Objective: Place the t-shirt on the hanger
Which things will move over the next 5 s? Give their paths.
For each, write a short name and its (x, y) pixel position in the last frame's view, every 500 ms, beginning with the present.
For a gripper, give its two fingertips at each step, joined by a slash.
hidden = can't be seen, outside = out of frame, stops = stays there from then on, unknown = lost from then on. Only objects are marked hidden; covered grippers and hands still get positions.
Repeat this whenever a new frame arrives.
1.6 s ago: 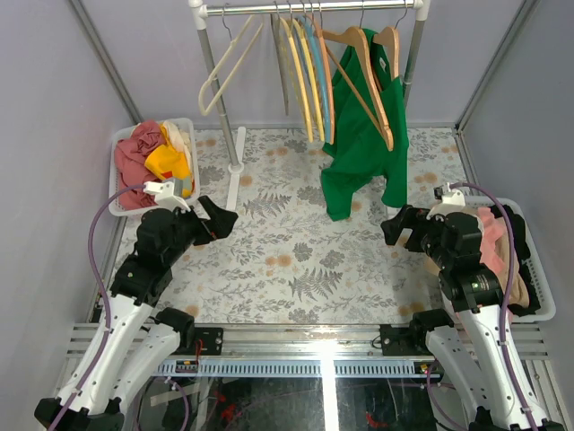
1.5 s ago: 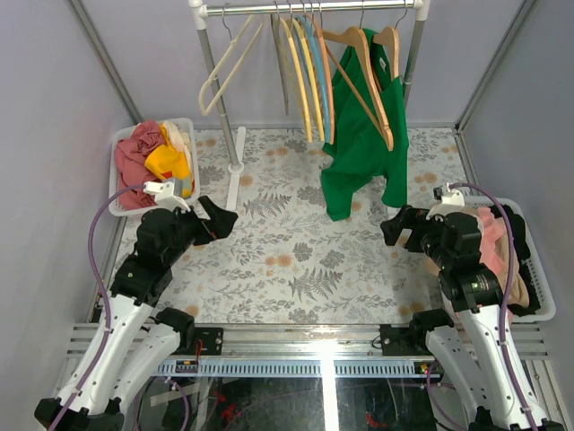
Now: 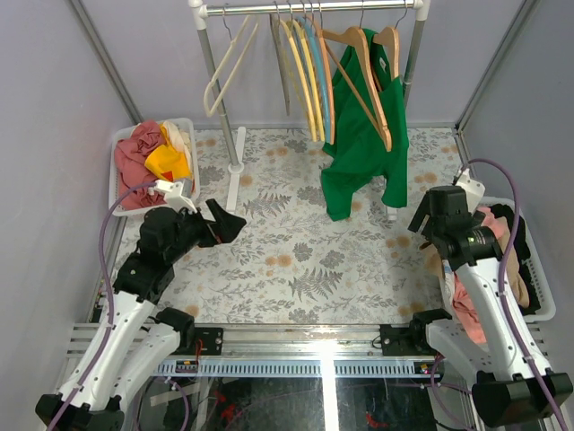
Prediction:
salmon pink t-shirt: (480, 260) (480, 260) (480, 260) (479, 264) (478, 268) (476, 265) (475, 249) (476, 216) (477, 188) (475, 209) (464, 231)
white garment: (457, 267) (457, 267) (457, 267) (457, 267) (457, 267) (456, 261) (453, 248) (454, 203) (458, 158) (451, 208) (445, 246)
beige garment: (474, 253) (474, 253) (474, 253) (473, 253) (472, 252) (468, 249) (460, 247) stops
robot's left gripper: (221, 224)/(246, 221) (231, 228)/(255, 227) (232, 228)/(256, 228) (230, 226)/(254, 228) (230, 226)/(253, 228) (231, 227)/(254, 228) (236, 229)/(259, 231) (239, 230)/(261, 233) (239, 230)/(261, 234) (242, 232)/(264, 236) (245, 234)/(267, 238)
robot's right gripper: (422, 224)/(453, 237) (425, 228)/(451, 241) (439, 227)/(459, 239) (463, 240)/(478, 254) (466, 250)/(470, 255) (471, 238)/(471, 238) (467, 206)/(467, 206) (480, 145)/(480, 145) (509, 79)/(509, 79) (551, 144)/(551, 144) (557, 178)/(557, 178)

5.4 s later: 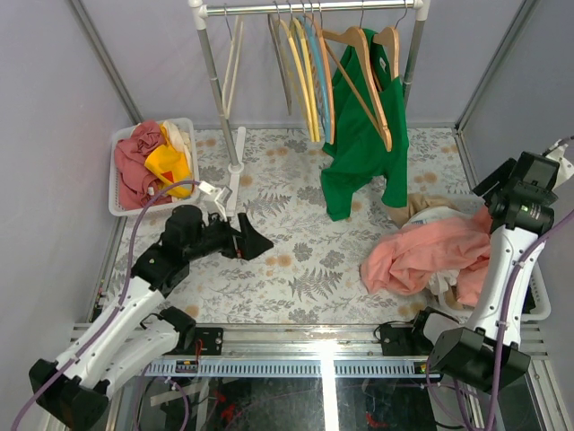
salmon pink t-shirt: (435, 255) (435, 255) (435, 255) (435, 255) (429, 250) (386, 229) (279, 222) (244, 213) (279, 198) (219, 215) (171, 235)
white garment: (441, 249) (441, 249) (441, 249) (441, 249) (439, 250) (420, 259) (291, 286) (191, 293) (195, 290) stops
robot's left gripper: (253, 240)/(275, 245) (313, 252)/(337, 263) (357, 246)/(380, 260) (378, 245)/(389, 252) (383, 228)/(383, 229) (356, 175)/(356, 175) (263, 128)/(264, 129) (254, 116)/(255, 117) (200, 104)/(201, 106) (62, 121)/(62, 123) (59, 132)/(59, 134)
robot's right gripper: (488, 192)/(510, 212) (479, 164)/(507, 191) (467, 168)/(494, 194) (463, 168)/(489, 192) (462, 166)/(488, 190) (467, 157)/(493, 182) (456, 169)/(480, 193) (370, 202)/(390, 216) (310, 241)/(332, 242) (229, 271)/(254, 263) (200, 283)/(225, 272)

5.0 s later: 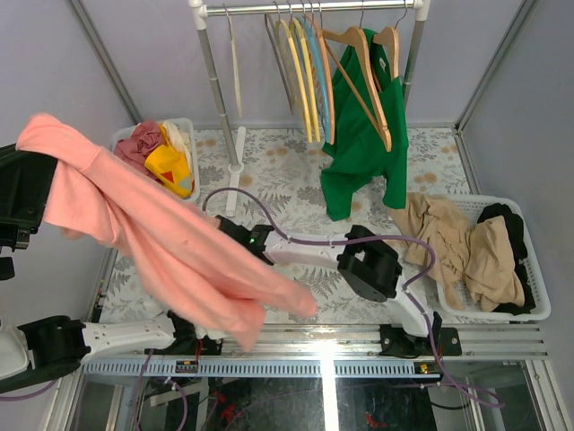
salmon pink t-shirt: (170, 235) (177, 238) (147, 242) (175, 243) (202, 243) (224, 240) (246, 237) (242, 240) (235, 243) (209, 249) (216, 250)
white garment: (195, 290) (195, 290) (254, 272) (388, 237) (500, 213) (474, 233) (448, 254) (443, 256) stops
robot's left gripper: (58, 132)/(58, 134) (82, 133)/(82, 135) (83, 134)/(83, 135) (116, 138)/(116, 140) (162, 145)/(162, 147) (203, 152)/(203, 154) (213, 151)/(214, 152) (205, 149)/(205, 150) (179, 156)/(179, 157) (176, 162)/(176, 163) (179, 166)/(180, 167)
robot's right gripper: (201, 282)/(226, 272) (213, 288)/(214, 287) (260, 257)/(260, 257) (413, 189)/(413, 189) (507, 199)/(507, 199) (479, 214)/(480, 214) (477, 209)/(499, 220) (427, 161)/(471, 171) (310, 147)/(353, 142) (320, 178)/(356, 164) (399, 224)/(435, 224)

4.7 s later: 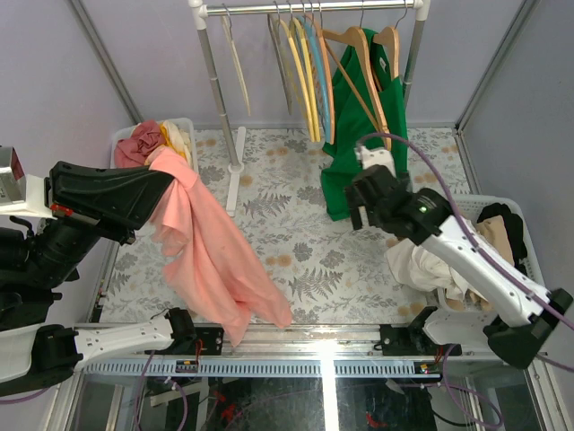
salmon pink t-shirt: (213, 251) (218, 249) (218, 250) (228, 247) (235, 243) (237, 244) (238, 246) (239, 245) (241, 243) (255, 236) (276, 237)
white garment: (441, 256) (439, 257) (438, 258) (444, 254) (459, 251) (451, 251) (446, 251) (446, 248) (448, 250) stops
robot's left gripper: (180, 164)/(180, 166) (177, 166)/(178, 167) (176, 167)/(176, 168) (191, 165)/(192, 166) (205, 159)/(205, 160) (200, 161)/(201, 162) (206, 163)/(206, 165) (205, 163)/(205, 164) (212, 158)/(213, 159) (229, 146)/(230, 147) (261, 147)/(262, 148)
robot's right gripper: (363, 214)/(398, 205) (406, 236)/(440, 237) (411, 241)/(434, 243) (440, 224)/(440, 224) (492, 219)/(492, 219) (450, 198)/(479, 215) (415, 196)/(446, 206) (417, 205)/(429, 208) (475, 196)/(475, 196) (497, 224)/(501, 227) (486, 172)/(517, 196)

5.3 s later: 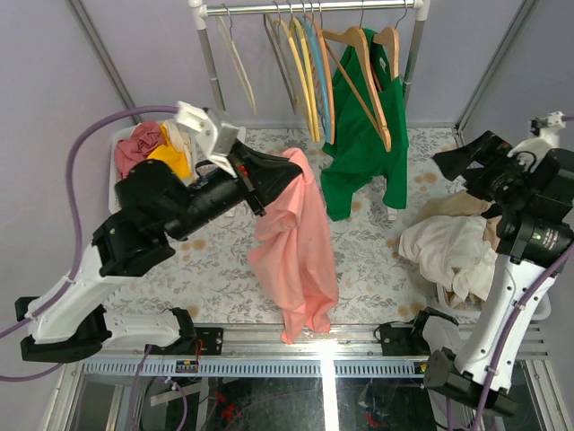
salmon pink t-shirt: (297, 244) (307, 246) (295, 247) (284, 246) (276, 245) (268, 243) (263, 244) (261, 245) (277, 247) (293, 250) (302, 251)
robot's left gripper: (304, 162)/(305, 163) (273, 171)/(274, 171) (243, 174)/(244, 174) (227, 181)/(228, 181) (225, 184)/(226, 184) (199, 164)/(200, 164) (184, 166)/(185, 166) (186, 178)/(187, 178) (242, 202)/(243, 202) (229, 188)/(231, 187) (212, 178)/(231, 168)
robot's right gripper: (437, 155)/(462, 170) (343, 192)/(369, 192) (291, 274)/(315, 258) (285, 285)/(304, 274) (298, 285)/(298, 285) (314, 263)/(314, 263) (346, 250)/(346, 250) (338, 259)/(338, 259) (368, 241)/(368, 241) (361, 225)/(366, 225) (345, 210)/(364, 209)

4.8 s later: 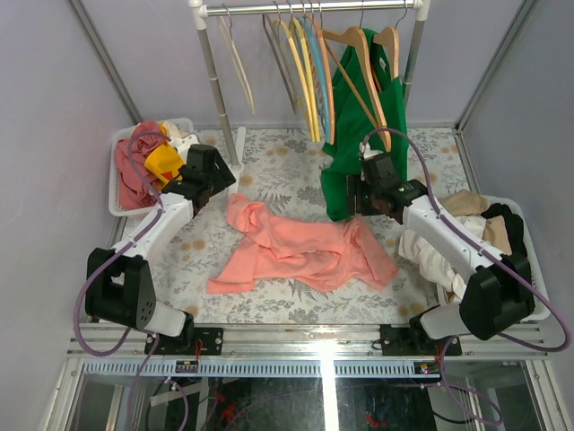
salmon pink t-shirt: (302, 251) (302, 251) (302, 251) (302, 251) (302, 251) (302, 251) (302, 251) (302, 249) (298, 232) (292, 203) (295, 203)
robot's left gripper: (211, 186)/(229, 176) (244, 192)/(263, 187) (264, 246)/(278, 247) (271, 250)/(285, 253) (272, 253)/(287, 257) (268, 252)/(288, 256) (273, 246)/(284, 249) (275, 240)/(276, 240) (277, 199)/(278, 199) (264, 128)/(266, 128) (239, 88)/(240, 88)
robot's right gripper: (349, 210)/(370, 209) (334, 245)/(350, 241) (338, 259)/(355, 256) (337, 258)/(355, 254) (336, 246)/(347, 244) (340, 241)/(342, 240) (338, 235)/(340, 235) (339, 232)/(340, 232) (336, 209)/(337, 209) (350, 132)/(352, 132) (363, 94)/(364, 93)

